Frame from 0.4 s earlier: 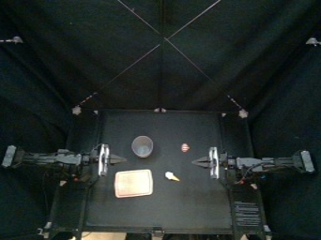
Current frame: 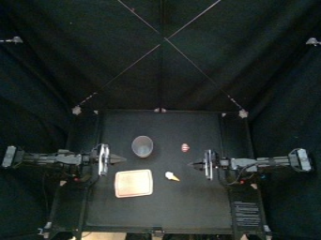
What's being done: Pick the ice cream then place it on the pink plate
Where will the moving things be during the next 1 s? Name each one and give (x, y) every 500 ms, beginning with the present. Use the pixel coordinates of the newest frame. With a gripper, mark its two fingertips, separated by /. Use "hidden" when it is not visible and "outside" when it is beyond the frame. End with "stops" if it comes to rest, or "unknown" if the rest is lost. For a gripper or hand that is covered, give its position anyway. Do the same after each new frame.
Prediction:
right gripper: (187, 164)/(187, 166) (181, 173)/(182, 180) (175, 173)/(172, 179)

